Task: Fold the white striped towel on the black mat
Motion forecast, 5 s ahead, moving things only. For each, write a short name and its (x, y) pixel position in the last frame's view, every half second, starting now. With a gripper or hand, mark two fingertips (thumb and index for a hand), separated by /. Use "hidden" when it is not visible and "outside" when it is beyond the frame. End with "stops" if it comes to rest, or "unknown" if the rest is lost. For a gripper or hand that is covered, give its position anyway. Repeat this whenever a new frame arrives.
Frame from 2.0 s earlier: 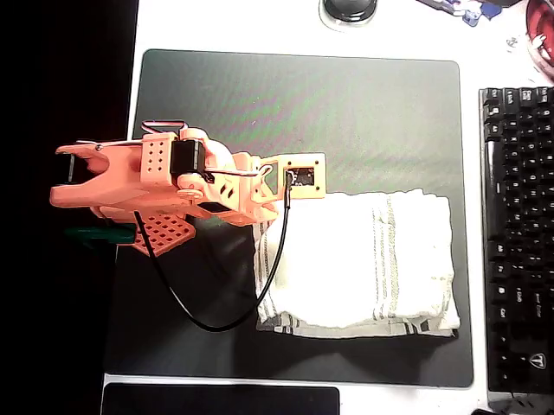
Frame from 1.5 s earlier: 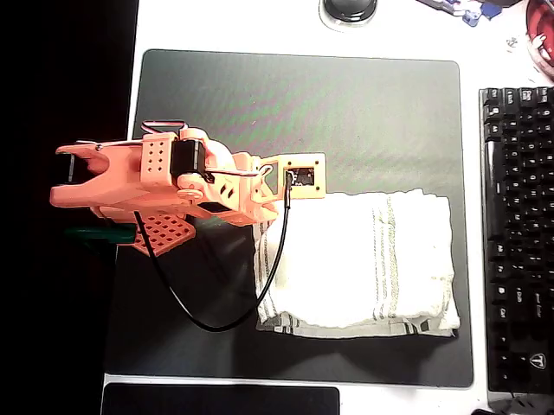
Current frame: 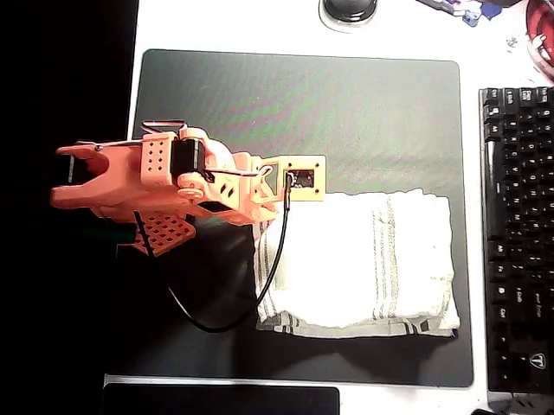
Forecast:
white striped towel: (356, 264) (366, 244) (376, 224) (383, 213) (383, 213) (383, 213) (383, 213) (383, 213) (383, 216) (383, 220) (382, 242)
orange robot gripper: (276, 216)/(277, 208) (275, 216)/(276, 208) (273, 215)/(275, 208) (278, 203)/(280, 194) (291, 172)/(294, 160) (305, 141)/(308, 127) (327, 119)/(328, 101) (363, 111)/(356, 87) (369, 101)/(363, 83) (368, 92)/(364, 83) (364, 184)/(363, 176)
human hand: outside outside outside (37, 129)/(47, 86) (27, 215)/(46, 181) (17, 301)/(44, 276) (33, 348)/(69, 324) (91, 338)/(134, 301) (73, 345)/(113, 308) (36, 356)/(69, 322) outside

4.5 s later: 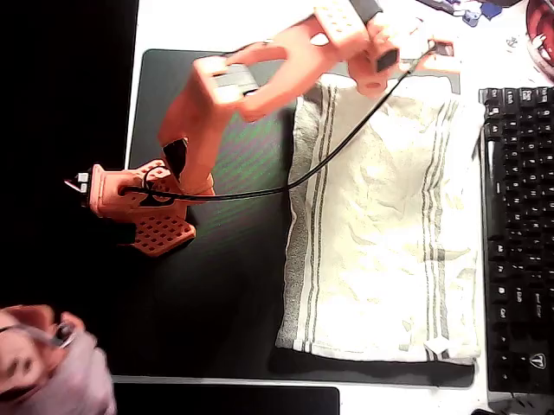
white striped towel: (383, 220) (382, 242) (380, 264) (376, 269) (373, 269) (370, 269) (370, 270) (370, 270) (370, 270) (371, 282) (372, 290)
orange robot gripper: (368, 92)/(364, 83) (364, 184)/(363, 176) (359, 276)/(361, 269) (332, 314)/(336, 307) (308, 319)/(312, 313) (293, 323)/(300, 313) (317, 301)/(328, 282) (355, 227)/(360, 207) (359, 218)/(361, 202) (358, 227)/(360, 212) (348, 220)/(350, 205)

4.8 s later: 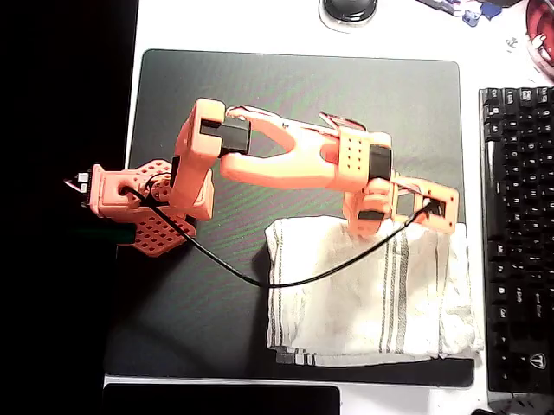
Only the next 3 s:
orange robot gripper: (357, 235)/(359, 220) (334, 196)/(337, 183) (310, 210)/(310, 200) (298, 214)/(298, 205) (279, 217)/(279, 209) (273, 218)/(274, 210) (272, 219)/(274, 211)

